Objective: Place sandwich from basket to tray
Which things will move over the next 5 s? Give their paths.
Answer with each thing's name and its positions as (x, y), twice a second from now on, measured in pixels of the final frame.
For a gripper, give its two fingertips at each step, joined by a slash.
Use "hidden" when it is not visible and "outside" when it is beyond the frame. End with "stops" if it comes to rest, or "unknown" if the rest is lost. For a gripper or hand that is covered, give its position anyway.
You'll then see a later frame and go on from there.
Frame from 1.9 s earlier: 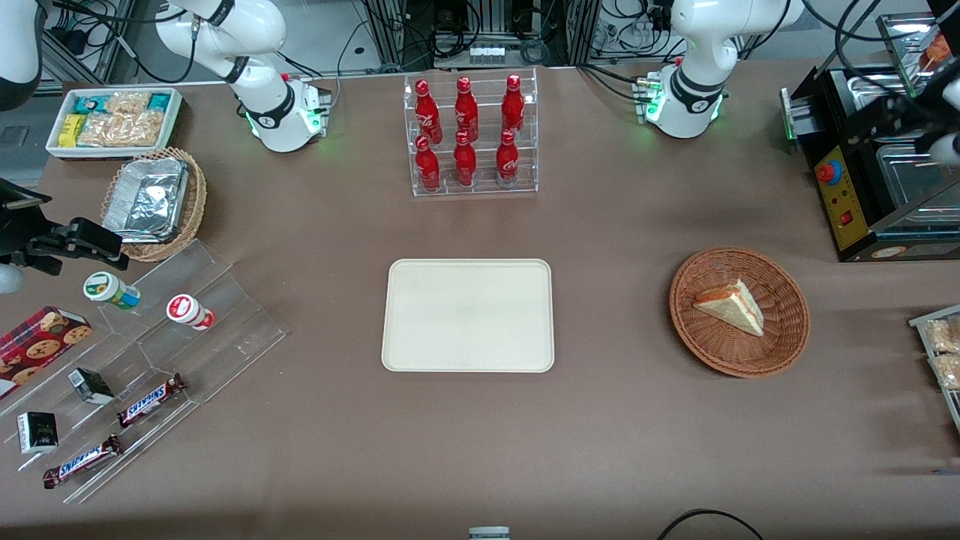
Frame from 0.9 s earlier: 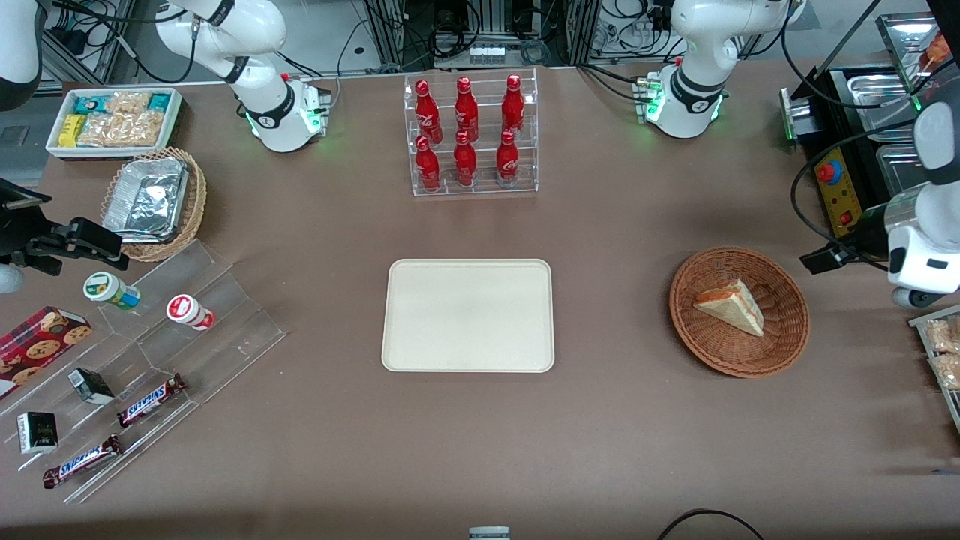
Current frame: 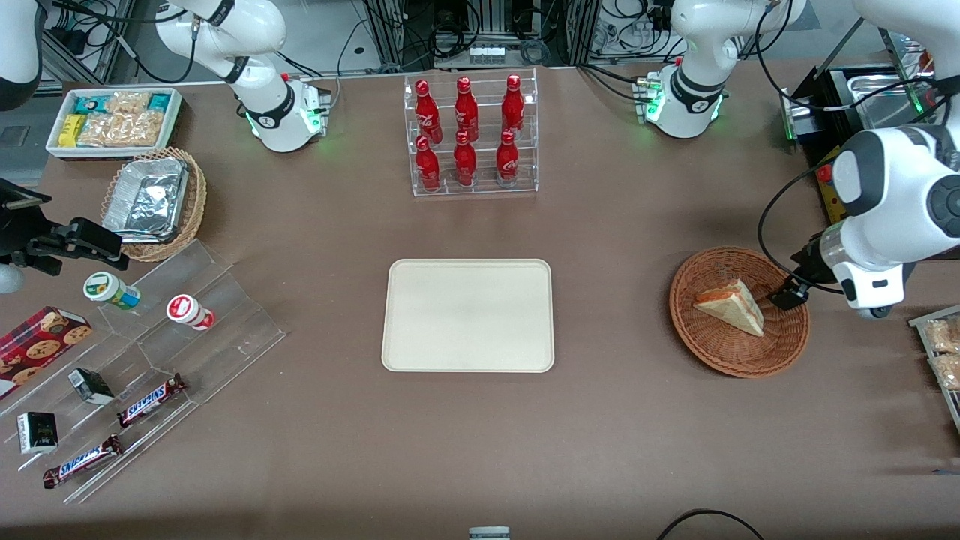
triangular sandwich: (732, 306) (732, 306) (732, 306) (732, 306) (732, 306) (732, 306) (733, 305) (741, 297) (721, 286) (651, 279) (576, 282)
gripper: (772, 298)/(794, 262) (752, 319)/(762, 281) (733, 318)/(743, 281) (730, 314)/(741, 277) (728, 312)/(739, 276) (728, 308)/(736, 281) (730, 299)/(732, 292) (746, 282)/(748, 276) (726, 271)/(730, 266) (651, 255)/(657, 252) (571, 257)/(578, 254)

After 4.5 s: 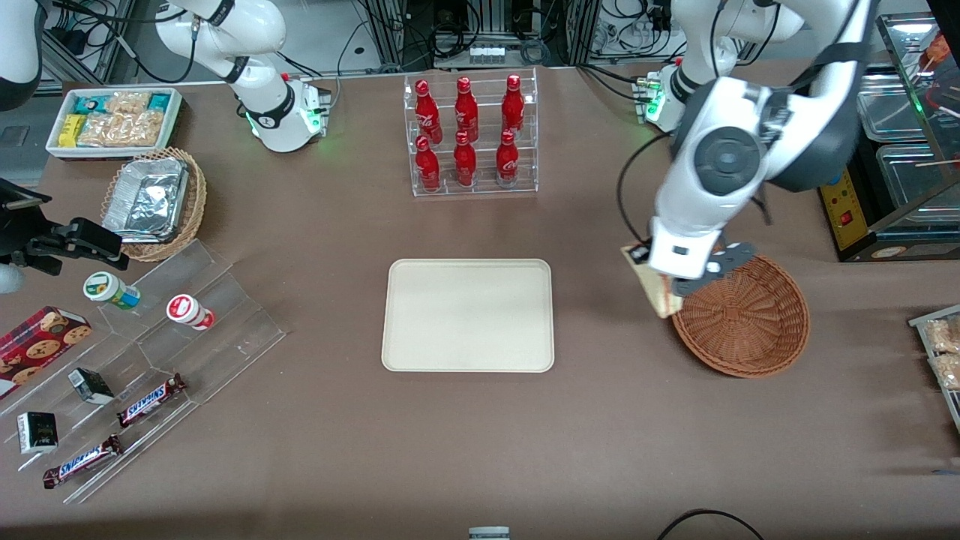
triangular sandwich: (654, 279) (578, 282) (525, 292) (514, 300) stops
gripper: (653, 256)/(660, 252) (573, 256)/(580, 254) (523, 268)/(530, 267) (510, 279)/(517, 278) (509, 288)/(515, 287) (499, 290)/(524, 287) (492, 281)/(535, 271) (533, 279)/(579, 260) (647, 263)/(695, 234) (751, 228)/(806, 201) (816, 167)/(877, 150)

